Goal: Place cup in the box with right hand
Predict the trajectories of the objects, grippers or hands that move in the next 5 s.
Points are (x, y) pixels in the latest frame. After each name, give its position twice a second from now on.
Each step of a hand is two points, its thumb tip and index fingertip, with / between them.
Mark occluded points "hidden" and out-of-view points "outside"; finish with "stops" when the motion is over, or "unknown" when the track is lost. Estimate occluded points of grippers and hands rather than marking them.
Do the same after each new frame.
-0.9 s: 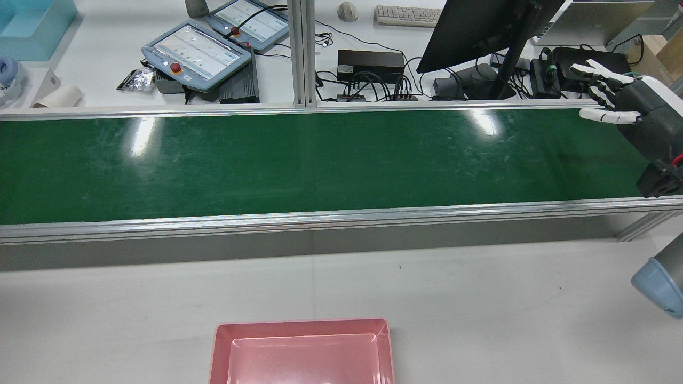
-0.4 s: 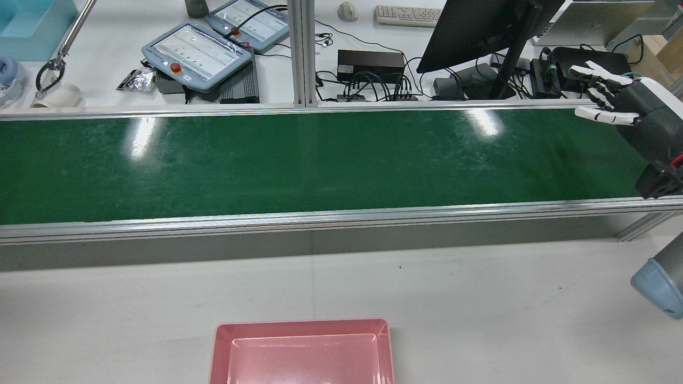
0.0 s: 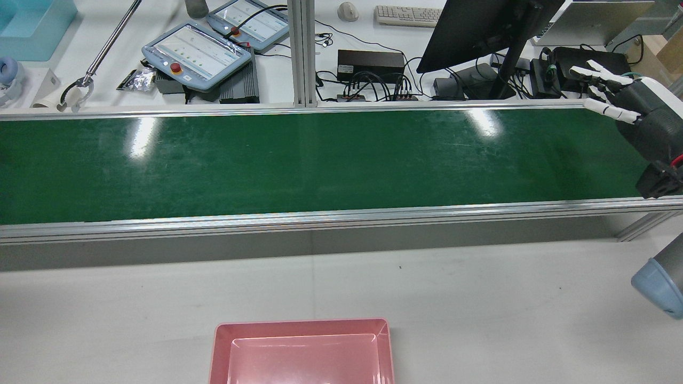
light blue plastic cup: hidden (15, 144) (74, 142) (136, 140) (194, 138) (252, 137) (311, 135) (356, 134) (391, 133) (462, 131) (511, 129)
metal reacher tool: (96, 62) (117, 62) stops
five-fingered robot hand: (585, 102)/(571, 68) (577, 108)/(569, 66) (571, 120)/(568, 61) (566, 123)/(563, 65) (557, 124)/(554, 70) (551, 128)/(545, 82) (548, 130)/(542, 87) (542, 134)/(538, 90) (539, 139)/(531, 92) (529, 143)/(522, 99) (522, 148)/(516, 105)

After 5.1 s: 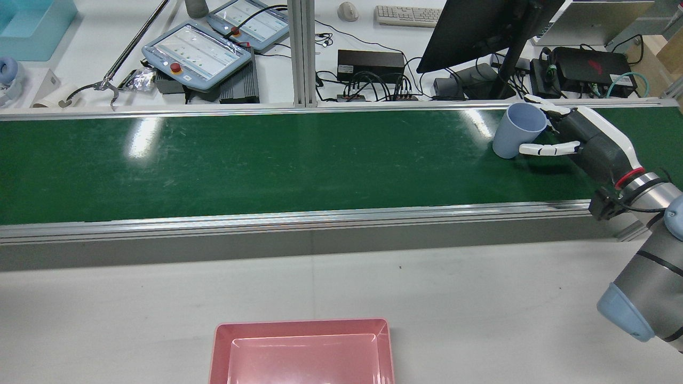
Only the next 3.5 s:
light blue plastic cup: (519, 129) (529, 132) (538, 120) (487, 142) (428, 206) hidden hidden hidden
five-fingered robot hand: (521, 149)/(515, 106) (516, 152)/(508, 120) (516, 139)/(505, 113) (465, 172)/(444, 139) (405, 248)/(377, 211) (385, 270)/(355, 228) (365, 292)/(333, 244) (353, 305)/(320, 253)

